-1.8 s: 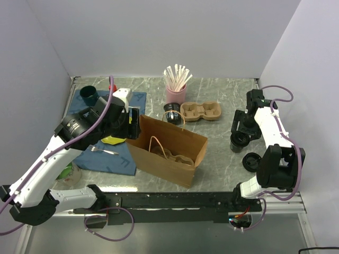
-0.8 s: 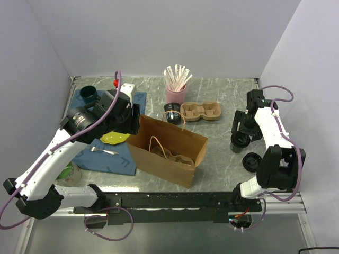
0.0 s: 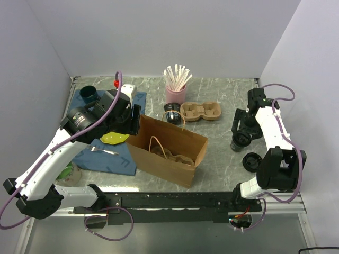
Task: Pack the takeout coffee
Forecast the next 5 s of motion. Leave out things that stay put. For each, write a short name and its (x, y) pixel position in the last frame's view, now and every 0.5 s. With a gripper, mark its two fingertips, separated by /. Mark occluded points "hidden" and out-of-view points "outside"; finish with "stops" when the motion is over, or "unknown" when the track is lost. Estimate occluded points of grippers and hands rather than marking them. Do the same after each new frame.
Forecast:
black coffee cup with lid: (240, 141) (240, 141) (240, 141) (240, 141) (240, 141) (232, 122) (216, 115) (204, 121) (193, 130) (182, 138) (182, 142)
robot's left gripper: (123, 124)/(138, 127) (123, 124)/(138, 127) (123, 124)/(138, 127) (123, 124)/(138, 127) (123, 124)/(138, 128) (122, 123)/(136, 125) (137, 120)/(138, 120) (143, 121)/(143, 121) (139, 120)/(147, 120) (133, 120)/(141, 121) (148, 112)/(148, 112)
robot's right gripper: (235, 135)/(251, 139) (235, 135)/(251, 139) (235, 135)/(250, 139) (235, 136)/(250, 139) (235, 136)/(249, 139) (226, 115)/(241, 117) (218, 109)/(232, 104) (205, 136)/(213, 127) (193, 146)/(203, 136) (181, 143)/(193, 131) (184, 133)/(197, 121)

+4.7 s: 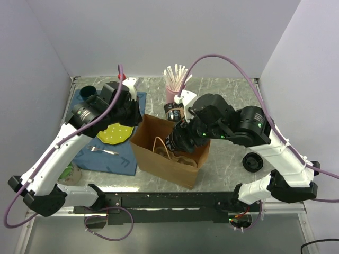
brown paper bag: (169, 151) (176, 151) (182, 150) (179, 151) (176, 154) (176, 152) (180, 146) (181, 146) (180, 148) stops
black coffee cup with lid: (178, 140) (184, 143) (191, 146) hidden hidden hidden hidden hidden hidden hidden hidden
cardboard cup carrier: (175, 160) (179, 158) (182, 157) (178, 156) hidden hidden hidden hidden hidden hidden hidden
robot's left gripper: (141, 119)/(141, 119) (144, 127)/(144, 127) (150, 123)/(150, 123) (147, 128)/(148, 129) (132, 137)/(141, 140) (141, 142)/(141, 142) (151, 127)/(151, 127) (141, 135)/(149, 140) (138, 143)/(146, 147) (143, 139)/(146, 140) (148, 142)/(148, 142)
robot's right gripper: (179, 143)/(191, 130) (189, 141)/(202, 129) (194, 149)/(206, 135) (184, 152)/(194, 138) (182, 165)/(190, 150) (180, 166)/(190, 150) (185, 152)/(196, 140) (192, 161)/(202, 148) (187, 162)/(196, 148) (186, 160)/(196, 147) (181, 155)/(187, 139)

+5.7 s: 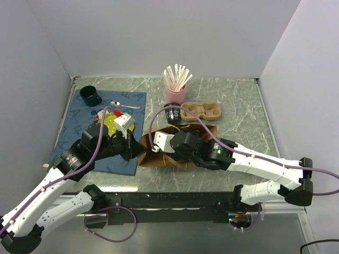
brown paper bag: (178, 146) (177, 146) (176, 148) (177, 149) (177, 149) (177, 148) (177, 152) (177, 153) stops
robot's left gripper: (146, 149)/(146, 149) (146, 149)/(146, 149) (141, 143)/(146, 146) (141, 140)/(144, 141) (146, 147)/(146, 147) (146, 148)/(146, 148) (147, 149)/(147, 149) (147, 154)/(147, 154) stops
robot's right gripper: (181, 147)/(185, 132) (180, 148)/(182, 133) (180, 152)/(181, 136) (181, 153)/(183, 138) (181, 150)/(181, 135) (182, 148)/(181, 133) (186, 161)/(183, 146) (184, 156)/(182, 141) (186, 155)/(183, 141) (194, 157)/(192, 142) (191, 161)/(189, 147)

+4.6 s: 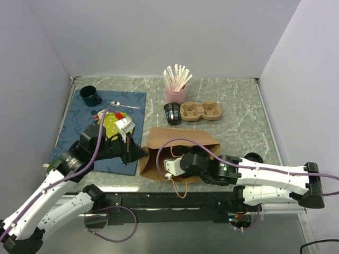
robot's right gripper: (194, 157)/(192, 143) (191, 159)/(189, 145) (190, 156)/(189, 142) (191, 158)/(190, 144) (193, 157)/(194, 143) (194, 160)/(194, 146) (189, 158)/(189, 144) (190, 154)/(192, 140) (189, 153)/(191, 139) (185, 153)/(187, 139) (181, 149)/(185, 136)

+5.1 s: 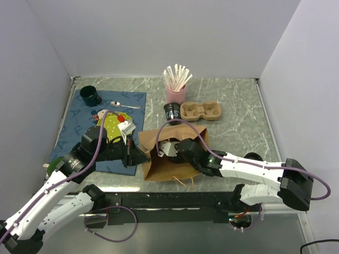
brown paper bag: (174, 153) (173, 151) (171, 150) (170, 149) (169, 149) (170, 149) (172, 149) (172, 149) (173, 149) (175, 150) (179, 149)
robot's right gripper: (181, 149)/(185, 136) (179, 147)/(184, 134) (178, 146)/(182, 133) (176, 145)/(182, 132) (175, 145)/(181, 132) (177, 147)/(184, 131) (182, 149)/(188, 133) (181, 148)/(187, 133) (180, 148)/(186, 132) (185, 148)/(192, 131) (190, 149)/(198, 132)

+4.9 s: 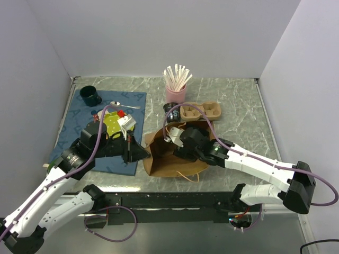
brown paper bag: (179, 149) (181, 147) (184, 144) stops
cardboard cup carrier: hidden (180, 148) (182, 151) (182, 153) stops
robot's left gripper: (151, 155)/(151, 155) (152, 153)/(152, 153) (153, 151)/(153, 151) (155, 149)/(155, 149) (154, 143)/(156, 144) (152, 131)/(160, 135) (144, 114)/(158, 116) (138, 103)/(154, 104) (147, 88)/(159, 88) (147, 79)/(154, 78) (157, 76)/(162, 76)
robot's right gripper: (189, 150)/(197, 133) (191, 149)/(200, 132) (192, 151)/(201, 134) (192, 149)/(201, 133) (191, 146)/(201, 131) (190, 143)/(201, 128) (186, 131)/(200, 119) (189, 123)/(202, 113) (195, 110)/(210, 102) (195, 100)/(213, 92) (178, 92)/(196, 86)

